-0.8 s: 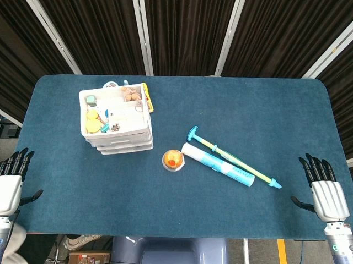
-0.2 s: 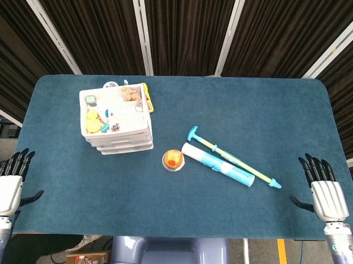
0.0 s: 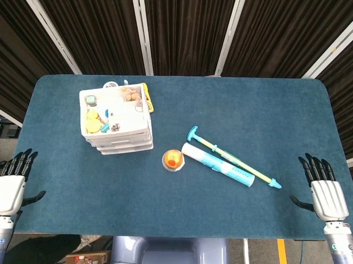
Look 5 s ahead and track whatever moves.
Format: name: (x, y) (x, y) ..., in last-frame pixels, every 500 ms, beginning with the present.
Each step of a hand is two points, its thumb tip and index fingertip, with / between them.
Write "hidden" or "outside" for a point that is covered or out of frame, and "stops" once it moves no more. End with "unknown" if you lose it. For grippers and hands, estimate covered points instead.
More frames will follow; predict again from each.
clear plastic drawer: (125, 135) (125, 135) (125, 135) (125, 135) (125, 135) (125, 135) (125, 135) (126, 138) (126, 143) (126, 146) (126, 146)
white marker with blue cap: hidden hidden hidden hidden hidden hidden hidden (124, 151) (124, 155) (124, 158) (124, 158)
left hand: (45, 191)/(37, 152) (64, 187)/(65, 160) (96, 185)/(97, 164) (118, 177)/(117, 158) (127, 172)/(124, 154) (132, 168)/(128, 151) (134, 166)/(130, 150) (138, 166)/(136, 153) (135, 175)/(137, 163) (129, 179)/(134, 167) (117, 166)/(121, 156)

